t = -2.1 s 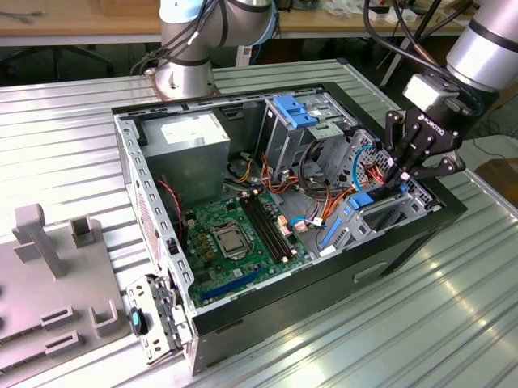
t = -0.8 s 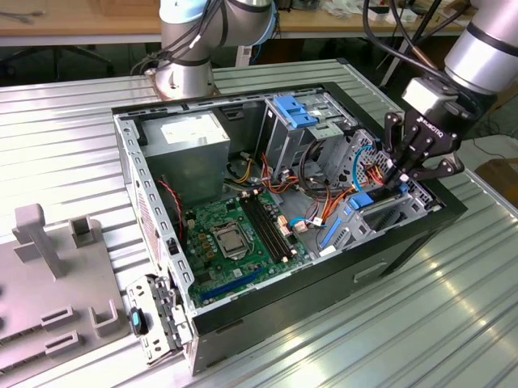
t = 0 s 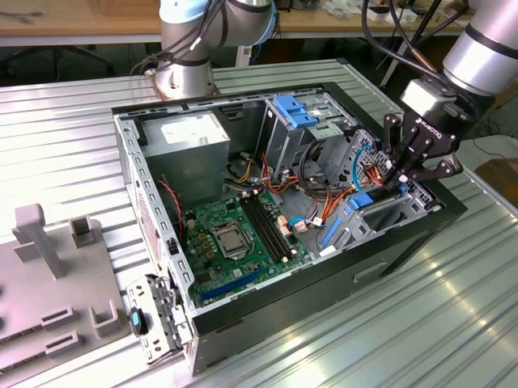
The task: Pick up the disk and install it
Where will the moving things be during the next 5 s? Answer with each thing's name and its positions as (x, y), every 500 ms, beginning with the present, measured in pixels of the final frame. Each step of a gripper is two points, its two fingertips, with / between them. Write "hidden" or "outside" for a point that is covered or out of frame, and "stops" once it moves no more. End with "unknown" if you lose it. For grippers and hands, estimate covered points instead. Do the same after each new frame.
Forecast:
gripper: (388, 183)/(391, 186) (387, 185)/(389, 188) (386, 184)/(390, 188) (389, 177)/(395, 183) (392, 180)/(393, 180) (392, 180)/(393, 180) (394, 178)/(394, 179) (400, 170)/(400, 170) (404, 164)/(404, 165) (400, 160)/(401, 161) (396, 156)/(397, 156)

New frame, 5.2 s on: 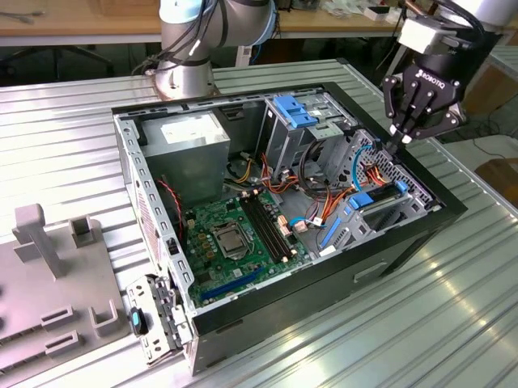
gripper: (395, 153)/(395, 153) (393, 147)/(393, 147) (391, 143)/(391, 143) (392, 143)/(392, 143) (390, 142)/(391, 142) (386, 138)/(386, 139) (382, 140)/(382, 140) (377, 139)/(385, 142) (377, 138)/(384, 142) (373, 135)/(387, 143) (374, 134)/(388, 142)

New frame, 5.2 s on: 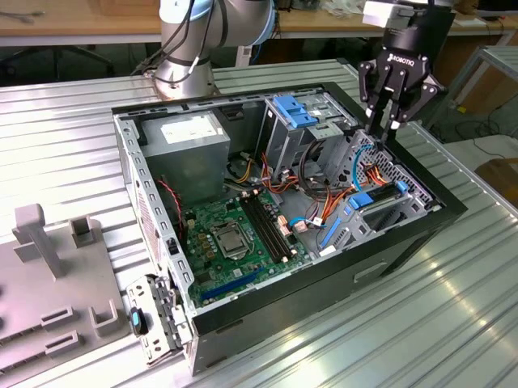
gripper: (373, 135)/(387, 142) (370, 136)/(384, 143) (369, 137)/(382, 144) (370, 140)/(384, 147) (375, 143)/(389, 150) (379, 147)/(394, 152) (380, 150)/(396, 154) (381, 150)/(397, 154) (382, 150)/(396, 154) (386, 152)/(393, 154) (389, 153)/(393, 154)

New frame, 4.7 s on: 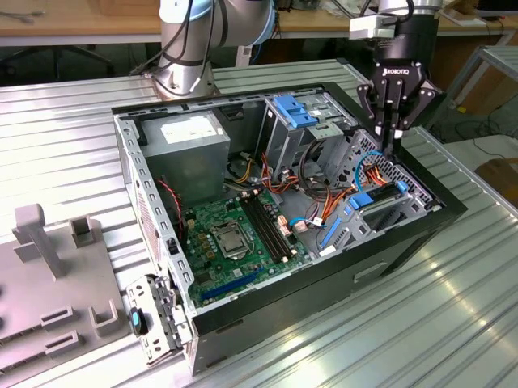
blue SATA cable: (366, 164) (366, 165) (366, 166) (366, 167) (366, 168) (366, 169) (365, 171) (364, 173) stops
gripper: (387, 152)/(394, 154) (389, 153)/(393, 154) (390, 153)/(393, 154) (391, 157)/(394, 158) (390, 162)/(393, 163) (380, 162)/(384, 163) (386, 170)/(390, 172) (387, 175)/(391, 177) (385, 178)/(389, 180) stops

